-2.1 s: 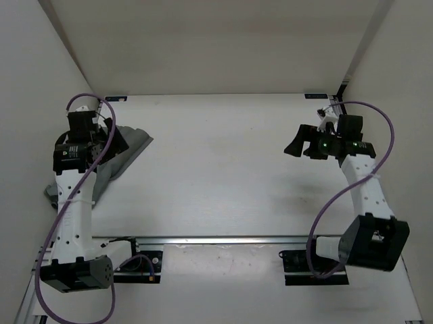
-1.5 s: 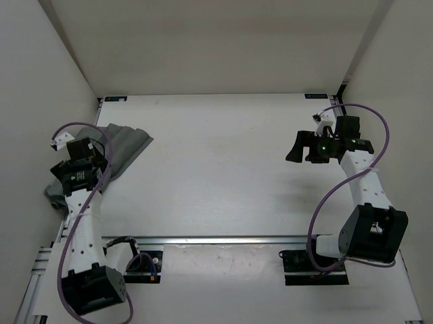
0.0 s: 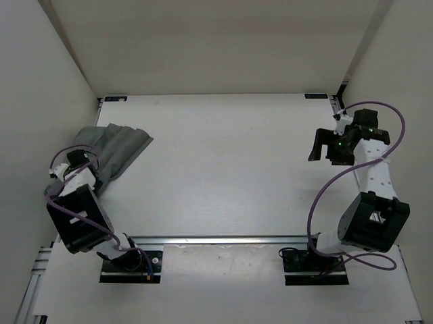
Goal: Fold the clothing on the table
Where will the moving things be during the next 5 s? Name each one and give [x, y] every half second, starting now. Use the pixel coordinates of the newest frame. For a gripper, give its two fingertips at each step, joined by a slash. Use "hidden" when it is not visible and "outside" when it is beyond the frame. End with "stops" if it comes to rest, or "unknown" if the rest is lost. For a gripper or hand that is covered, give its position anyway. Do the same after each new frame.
gray pleated skirt: [101, 159] [101, 159] [101, 158] [129, 158] [171, 159] [171, 159] [171, 159] [171, 159] [171, 159] [176, 160] [182, 160]
robot's left gripper: [80, 209]/[91, 194] [92, 195]/[95, 193] [104, 181]/[104, 181] [188, 154]/[194, 154] [155, 149]/[177, 146] [147, 195]/[169, 190] [127, 199]/[150, 192] [125, 197]/[148, 190] [121, 194]/[145, 187] [121, 194]/[144, 187] [163, 190]/[172, 188]
robot's right gripper: [310, 159]/[332, 163] [317, 158]/[339, 163] [319, 157]/[341, 163] [312, 163]/[334, 168] [283, 163]/[301, 162] [238, 181]/[251, 167] [223, 182]/[235, 164] [205, 178]/[216, 161] [208, 182]/[219, 166] [239, 168]/[239, 168] [267, 173]/[281, 166]

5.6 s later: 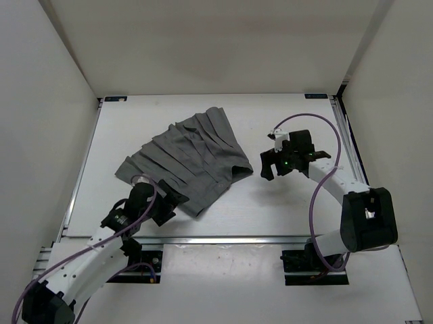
gray pleated skirt: [189, 161] [189, 161] [189, 161] [185, 161] [185, 162] [186, 163] [187, 165] [199, 170] stops
robot's left gripper: [175, 213]/[187, 199] [169, 212]/[182, 196] [173, 205]/[182, 189] [172, 197]/[172, 197] [171, 200]/[171, 200] [172, 200]/[172, 200] [171, 198]/[171, 198] [171, 206]/[176, 198] [170, 187]/[186, 179] [171, 201]/[189, 194] [168, 204]/[187, 199]
robot's right gripper: [261, 174]/[278, 167] [256, 180]/[271, 173] [256, 179]/[271, 173] [253, 177]/[264, 175] [245, 168]/[255, 172] [240, 168]/[248, 170] [242, 177]/[242, 177] [264, 179]/[274, 181] [259, 185]/[273, 185] [254, 177]/[267, 176] [255, 185]/[268, 183]

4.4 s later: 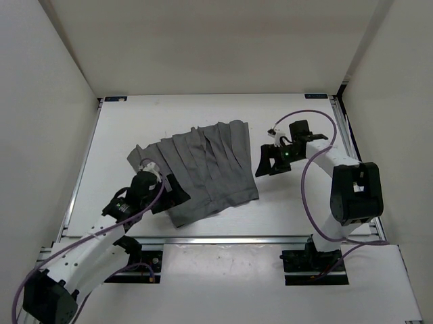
gray pleated skirt: [199, 170] [199, 170] [199, 170] [199, 170] [199, 170] [199, 170] [199, 170] [200, 171] [203, 173] [209, 179] [213, 180]
robot's left gripper: [170, 203]/[188, 196] [165, 203]/[184, 197] [186, 176]/[209, 182] [142, 144]/[166, 144] [158, 188]/[173, 183] [168, 217]/[182, 206] [171, 217]/[180, 206] [176, 219]/[185, 210] [181, 218]/[181, 218] [181, 217]/[182, 217] [182, 206]/[182, 206]
robot's right gripper: [256, 175]/[269, 174] [254, 185]/[267, 184] [257, 184]/[271, 182] [266, 179]/[281, 177] [262, 179]/[277, 176] [264, 179]/[278, 178] [259, 186]/[271, 186] [247, 189]/[258, 190] [257, 197]/[257, 197] [271, 201]/[271, 201] [277, 185]/[277, 185]

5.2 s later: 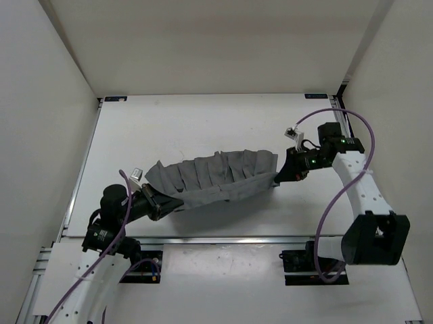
gray pleated skirt: [213, 178] [214, 161] [218, 141] [217, 148] [220, 169] [221, 177] [218, 176] stops
robot's left gripper: [182, 201]/[182, 201] [176, 171]/[176, 170] [180, 145]/[180, 145] [185, 167]/[186, 166] [183, 183]/[183, 182] [168, 189]/[178, 172] [187, 162]/[205, 156] [214, 162]/[230, 164] [218, 171]/[233, 173] [219, 174]/[234, 174] [221, 174]/[235, 173]
robot's right gripper: [275, 179]/[275, 179] [265, 158]/[265, 158] [265, 133]/[265, 133] [269, 157]/[269, 157] [279, 182]/[279, 182] [268, 163]/[283, 163] [279, 178]/[293, 175] [279, 169]/[287, 177] [276, 184]/[286, 197] [269, 177]/[279, 190] [258, 164]/[266, 176]

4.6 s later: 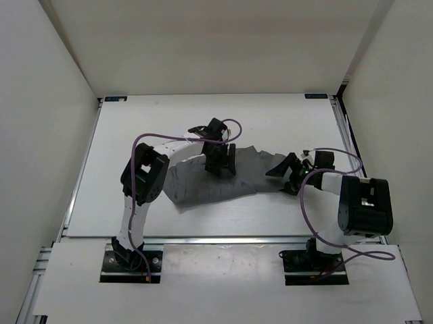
gray pleated skirt: [219, 176] [215, 174] [218, 172] [219, 171] [220, 172] [224, 172] [228, 171] [223, 172] [217, 174] [212, 176] [210, 177]
robot's left gripper: [220, 174]/[235, 173] [220, 174]/[235, 173] [222, 171]/[235, 168] [224, 171]/[237, 167] [225, 173]/[238, 169] [221, 170]/[233, 167] [198, 200]/[208, 196] [186, 196]/[195, 191] [193, 199]/[201, 195] [195, 198]/[202, 194] [185, 197]/[191, 192]
robot's right gripper: [267, 174]/[277, 187] [257, 165]/[263, 175] [270, 169]/[278, 181] [263, 169]/[269, 181] [264, 176]/[264, 176] [269, 168]/[269, 168] [265, 164]/[265, 164] [241, 173]/[241, 173] [220, 180]/[220, 180] [215, 204]/[218, 185] [225, 182]/[233, 162]

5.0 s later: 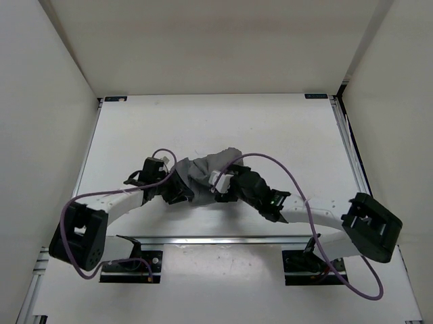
robot's left gripper: [186, 198]/[193, 193] [174, 192]/[178, 188] [216, 134]/[217, 133] [216, 152]/[227, 152] [220, 162]/[228, 161] [219, 163]/[219, 163] [189, 185]/[189, 185] [163, 181]/[174, 171] [186, 176]/[202, 168] [182, 194]/[196, 186] [182, 191]/[194, 182]
robot's right gripper: [224, 184]/[231, 165] [241, 176]/[252, 154] [256, 161]/[256, 161] [246, 181]/[246, 181] [242, 178]/[242, 178] [242, 181]/[242, 181] [241, 178]/[241, 178] [241, 180]/[241, 180] [231, 178]/[231, 178] [215, 176]/[215, 176] [204, 191]/[204, 191]

